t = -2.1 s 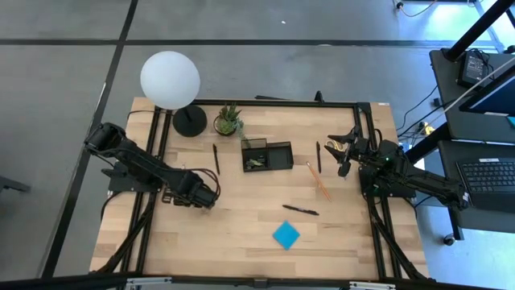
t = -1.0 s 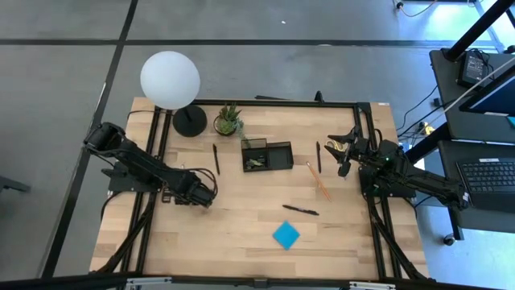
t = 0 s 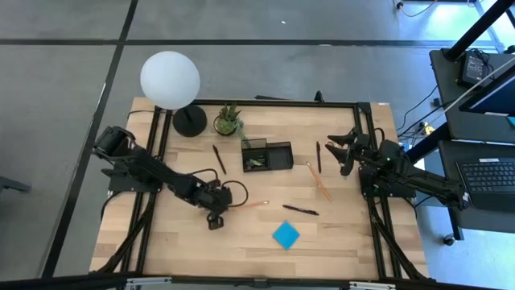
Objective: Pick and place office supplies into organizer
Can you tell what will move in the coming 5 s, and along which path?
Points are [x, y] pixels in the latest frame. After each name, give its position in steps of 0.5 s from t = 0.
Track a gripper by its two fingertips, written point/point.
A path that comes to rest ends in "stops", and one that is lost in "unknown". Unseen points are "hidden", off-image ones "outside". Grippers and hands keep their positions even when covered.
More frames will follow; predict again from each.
orange pencil: [249, 205] [257, 207] [259, 199] stops
robot's left gripper: [225, 210]/[225, 210] [233, 209]/[233, 209] [236, 199]/[236, 199] [236, 197]/[236, 197] [236, 195]/[236, 196] [235, 194]/[235, 197] [234, 195]/[234, 200] stops
robot's right gripper: [326, 145]/[328, 137] [319, 159]/[319, 151] [312, 160]/[313, 151] [296, 174]/[296, 164] [282, 190]/[281, 180] [276, 194]/[276, 184] [277, 194]/[276, 184] [277, 194]/[276, 184] [277, 194]/[276, 184] [277, 194]/[277, 184] [281, 198]/[281, 189]

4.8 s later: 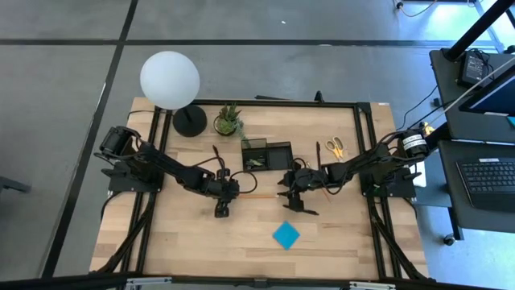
orange pencil: [258, 197] [258, 197] [258, 196] [259, 195] [259, 195] [258, 192] [259, 180] [263, 157] [264, 142] [261, 142] [259, 143]
robot's left gripper: [231, 199]/[231, 199] [231, 198]/[231, 198] [232, 197]/[232, 197] [232, 197]/[232, 197] [233, 196]/[233, 196] [233, 193]/[233, 197] [224, 191]/[224, 196] [212, 193]/[213, 197] [213, 190]/[214, 195] stops
robot's right gripper: [278, 195]/[278, 185] [278, 198]/[278, 188] [278, 198]/[278, 188] [277, 198]/[276, 191] [277, 195]/[277, 194] [277, 194]/[277, 193] [279, 184]/[278, 183] [284, 151]/[284, 150] [292, 138]/[292, 137] [282, 137]/[282, 136] [283, 133]/[283, 132]

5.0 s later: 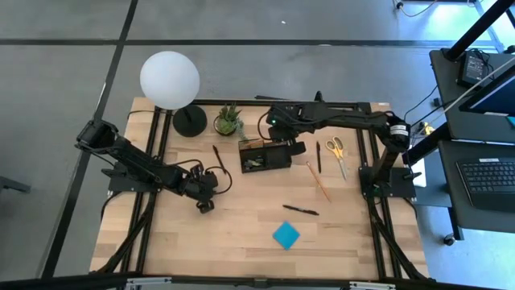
orange pencil: [259, 143] [255, 147] [258, 148] [253, 149] [249, 149] stops
robot's left gripper: [215, 188]/[216, 192] [215, 186]/[217, 190] [215, 185]/[217, 190] [215, 185]/[217, 190] [215, 185]/[217, 190] [215, 185]/[217, 190] [215, 186]/[217, 190] [222, 183]/[224, 187] [225, 174]/[226, 181] [216, 158]/[217, 166] [220, 157]/[218, 163]
robot's right gripper: [283, 133]/[283, 132] [275, 138]/[274, 137] [273, 136]/[273, 135] [267, 139]/[266, 138] [266, 133]/[265, 133] [264, 135]/[261, 133] [269, 134]/[266, 131] [286, 144]/[286, 143] [288, 152]/[288, 150] stops

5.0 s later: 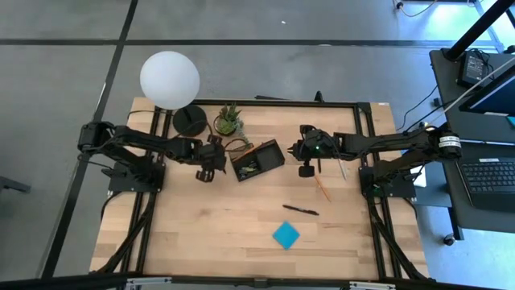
black pen: [220, 160] [221, 159] hidden hidden [222, 151] [230, 174] [239, 197] [244, 210] [246, 208] [248, 201] [250, 195]
robot's left gripper: [220, 157]/[218, 163] [224, 155]/[221, 161] [223, 159]/[220, 165] [218, 163]/[217, 167] [215, 172]/[214, 174] [221, 187]/[220, 188] [238, 209]/[237, 209] [244, 211]/[243, 211] [246, 205]/[245, 206] [249, 201]/[248, 201] [252, 193]/[251, 193]
robot's right gripper: [288, 152]/[288, 150] [288, 151]/[288, 150] [287, 151]/[287, 149] [287, 151]/[287, 149] [287, 151]/[287, 149] [286, 169]/[286, 167] [284, 193]/[284, 191] [275, 202]/[275, 200] [271, 205]/[271, 203] [270, 203]/[269, 202] [263, 192]/[263, 191]

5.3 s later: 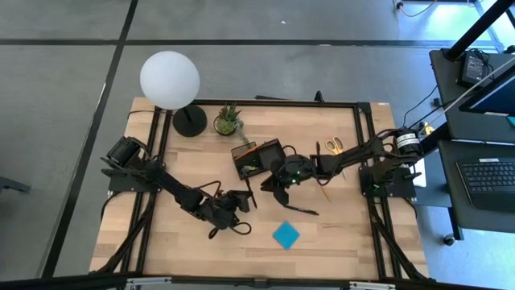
black pen: [251, 192] [252, 193] [256, 196] [258, 192] [262, 188] [263, 183] [260, 174] [260, 158] [257, 153] [253, 151] [249, 152]
robot's left gripper: [252, 193]/[251, 193] [253, 194]/[252, 193] [257, 196]/[257, 196] [260, 191]/[259, 191] [262, 189]/[261, 189] [264, 188]/[263, 188] [260, 184]/[259, 188] [242, 179]/[243, 183] [229, 175]/[229, 177] stops
robot's right gripper: [261, 189]/[261, 185] [255, 186]/[255, 177] [254, 183]/[254, 175] [253, 183]/[254, 174] [253, 182]/[254, 176] [253, 180]/[253, 178] [253, 175]/[253, 174] [253, 148]/[253, 147] [244, 137]/[244, 135] [236, 140]/[237, 138] [235, 145]/[235, 143]

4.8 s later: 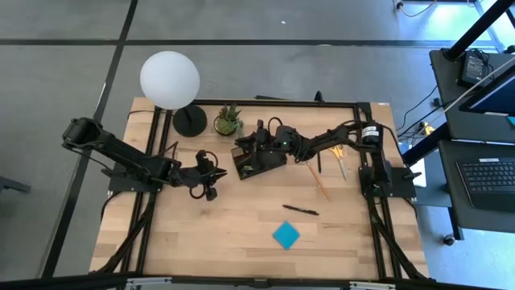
robot's right gripper: [235, 144]/[235, 142] [236, 149]/[237, 147] [237, 150]/[238, 148] [238, 151]/[238, 149] [238, 152]/[238, 148] [238, 151]/[238, 144] [249, 158]/[249, 147] [288, 198]/[287, 186] [311, 219]/[312, 208] [315, 219]/[317, 208] [316, 216]/[317, 208]

